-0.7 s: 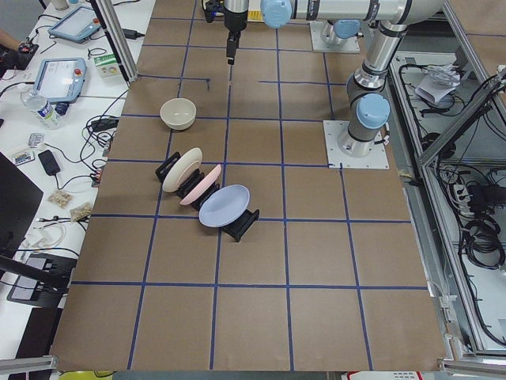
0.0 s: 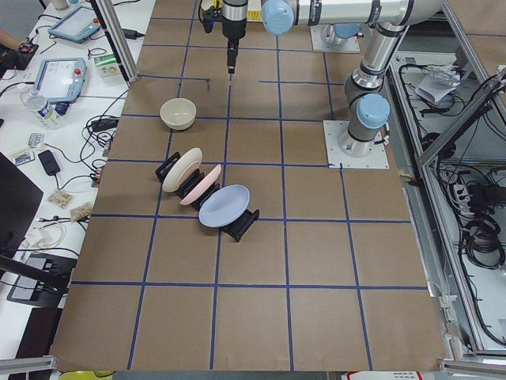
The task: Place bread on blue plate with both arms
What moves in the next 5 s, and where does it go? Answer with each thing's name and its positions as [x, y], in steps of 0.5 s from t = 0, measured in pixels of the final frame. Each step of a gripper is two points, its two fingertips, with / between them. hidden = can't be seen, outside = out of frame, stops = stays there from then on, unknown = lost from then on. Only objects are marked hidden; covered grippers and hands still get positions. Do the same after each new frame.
blue plate: [225, 206] [225, 206] [225, 206] [225, 206] [225, 206] [226, 204] [228, 202] [251, 178] [264, 136] [236, 85] [231, 81]
right gripper (near arm): [231, 74]/[231, 70] [231, 125]/[234, 119] [232, 175]/[236, 167] [233, 192]/[238, 185] [235, 210]/[240, 202] [237, 216]/[242, 210] [239, 212]/[242, 208] [258, 192]/[261, 189] [267, 154]/[271, 151] [244, 103]/[247, 100] [238, 99]/[239, 96]

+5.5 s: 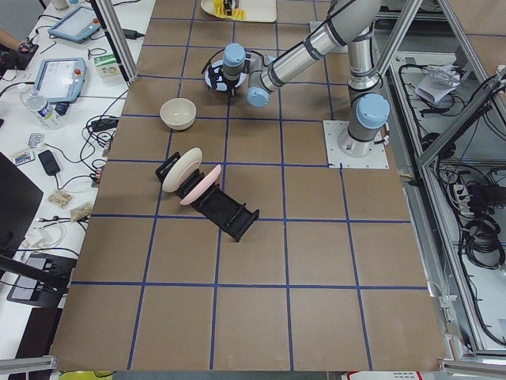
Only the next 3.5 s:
yellow ridged bread: [229, 13] [229, 33] [229, 53] [229, 71] [228, 76] stops
right gripper (near arm): [232, 96]/[232, 92] [231, 81]/[231, 77] [230, 66]/[230, 63] [231, 55]/[231, 52] [239, 58]/[239, 55] [242, 60]/[242, 57] stops
left gripper (far arm): [229, 15]/[229, 11] [229, 35]/[229, 31] [229, 56]/[229, 51] [229, 73]/[229, 68] [227, 75]/[227, 69] [227, 55]/[227, 49] [222, 34]/[222, 28] [216, 21]/[216, 16]

